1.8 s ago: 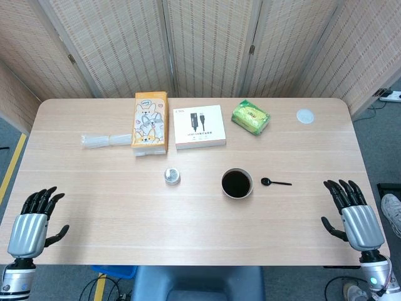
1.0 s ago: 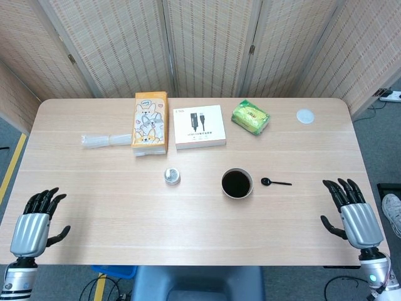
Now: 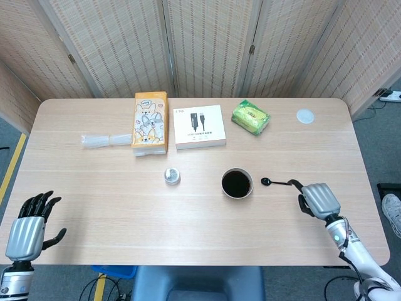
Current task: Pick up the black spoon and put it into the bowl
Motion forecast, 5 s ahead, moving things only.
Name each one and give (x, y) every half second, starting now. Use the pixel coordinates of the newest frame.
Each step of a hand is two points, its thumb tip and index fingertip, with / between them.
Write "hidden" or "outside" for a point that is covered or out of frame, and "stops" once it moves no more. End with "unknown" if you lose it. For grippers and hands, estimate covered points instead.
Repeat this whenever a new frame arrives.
black spoon: (275, 182) (275, 182) (275, 182) (271, 179) (273, 179) (273, 180) (269, 184) (268, 186) (269, 187) stops
right robot hand: (300, 196)/(288, 182) (288, 189)/(278, 179) (274, 187)/(265, 178) (275, 192)/(265, 182) (280, 194)/(271, 184) (282, 197)/(272, 187) (283, 199)/(273, 189) (286, 198)/(276, 188) (288, 196)/(278, 187) stops

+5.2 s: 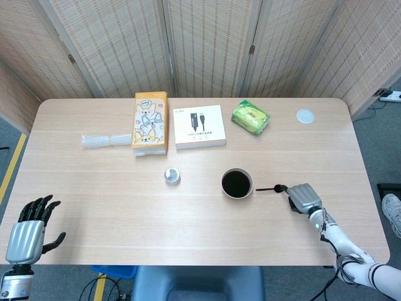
right robot hand: (289, 198)/(279, 188) (288, 194)/(278, 185) (278, 195)/(265, 185) (274, 205)/(261, 192) (271, 219)/(261, 192) (275, 206)/(266, 193) (273, 203)/(263, 192) (271, 203)/(262, 192) (269, 202)/(260, 194) stops

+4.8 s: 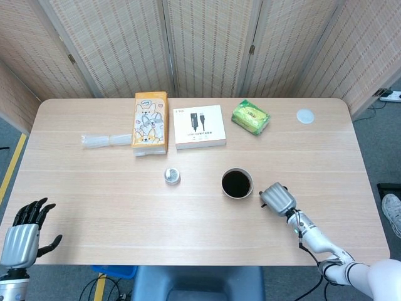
black spoon: (275, 196) (274, 196) (268, 190) (255, 182) (238, 177) (232, 179) (239, 182) (235, 182) (234, 183) (237, 184) (233, 182)
right robot hand: (268, 202)/(261, 195) (267, 201)/(260, 195) (259, 195)/(255, 190) (247, 187)/(243, 183) (231, 181)/(228, 176) (225, 182)/(223, 178) (233, 186)/(230, 181) (229, 185)/(226, 181) (228, 186)/(225, 182) (230, 187)/(228, 183) (226, 186)/(224, 181)

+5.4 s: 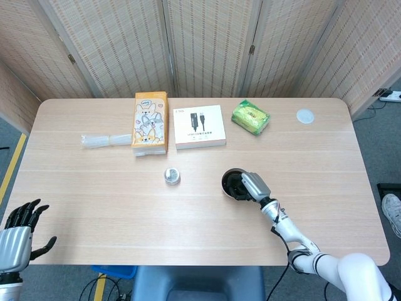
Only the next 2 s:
right robot hand: (230, 189)/(228, 184) (225, 183)/(223, 179) (226, 190)/(224, 182) (240, 194)/(236, 169) (278, 194)/(274, 167)

